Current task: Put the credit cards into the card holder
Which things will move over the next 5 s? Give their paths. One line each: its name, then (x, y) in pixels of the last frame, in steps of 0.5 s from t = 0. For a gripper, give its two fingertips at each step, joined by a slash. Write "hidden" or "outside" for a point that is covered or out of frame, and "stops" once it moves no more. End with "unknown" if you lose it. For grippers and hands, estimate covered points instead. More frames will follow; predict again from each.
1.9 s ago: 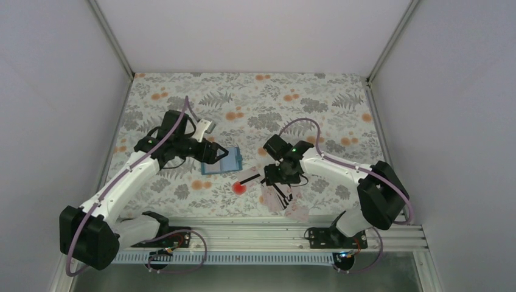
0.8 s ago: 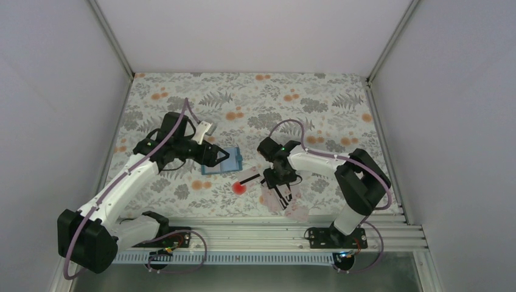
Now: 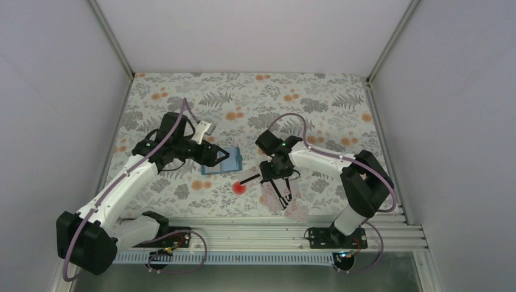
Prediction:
pale card with black stripe: (279, 187) (281, 190) (280, 190) (270, 183) (265, 177) (254, 158) (245, 146) (242, 142) (241, 141) (237, 141) (227, 141)
robot's left gripper: (215, 148)/(228, 155) (215, 148)/(228, 155) (214, 149)/(228, 156) (214, 149)/(228, 156) (213, 148)/(229, 155) (215, 148)/(230, 152) (226, 141)/(236, 144) (234, 135)/(239, 136) (239, 137)/(240, 137) (236, 137)/(236, 137) (223, 142)/(224, 142)
robot's right gripper: (264, 177)/(278, 174) (267, 185)/(284, 180) (268, 185)/(281, 180) (259, 178)/(272, 173) (255, 172)/(269, 169) (244, 147)/(259, 149) (237, 132)/(251, 137) (235, 128)/(249, 133) (235, 127)/(249, 133) (237, 124)/(257, 130) (247, 119)/(269, 123)

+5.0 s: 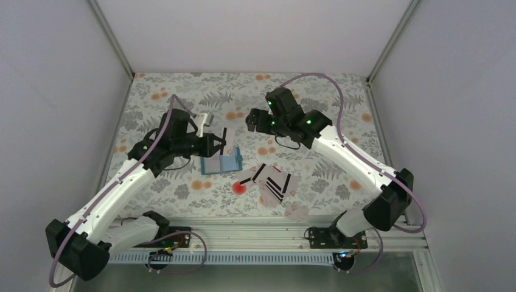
pale card with black stripe: (227, 141) (218, 142) (215, 156) (215, 158) (217, 159) stops
robot's left gripper: (224, 142)/(224, 142) (211, 141)/(211, 141) (211, 156)/(211, 156) (212, 159)/(213, 159) (214, 160)/(214, 160) stops
robot's right gripper: (247, 119)/(269, 123) (250, 125)/(268, 126) (243, 144)/(257, 144) (241, 152)/(253, 151) (238, 155)/(250, 154) (237, 155)/(248, 155) (236, 158)/(247, 157) stops

